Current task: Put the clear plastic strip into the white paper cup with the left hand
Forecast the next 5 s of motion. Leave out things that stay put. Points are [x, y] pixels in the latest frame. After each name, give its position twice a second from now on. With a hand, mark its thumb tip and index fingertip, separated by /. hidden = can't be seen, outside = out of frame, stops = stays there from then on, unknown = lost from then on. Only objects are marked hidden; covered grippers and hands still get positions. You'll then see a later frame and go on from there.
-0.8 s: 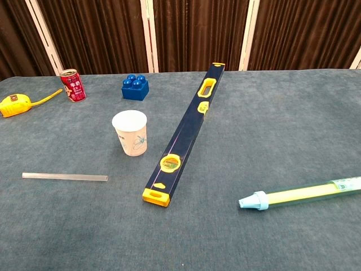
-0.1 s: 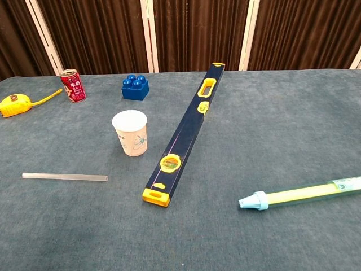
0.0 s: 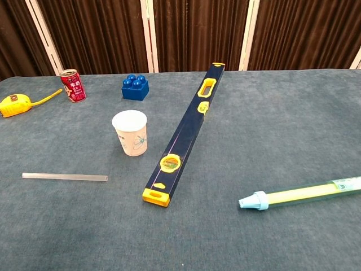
clear plastic strip: [65, 177] [65, 177] [65, 177] [65, 177] [67, 176] [67, 175] [76, 147] [107, 91] [135, 72] [138, 89] [142, 104]
left robot hand: outside outside [20, 172]/[26, 158] [44, 175]/[50, 163] [68, 178]/[73, 170] [72, 180]/[77, 172] [82, 151]/[85, 143] [109, 94]/[110, 85] [138, 74]/[137, 67] [140, 89]/[139, 83] [116, 99]/[121, 88]

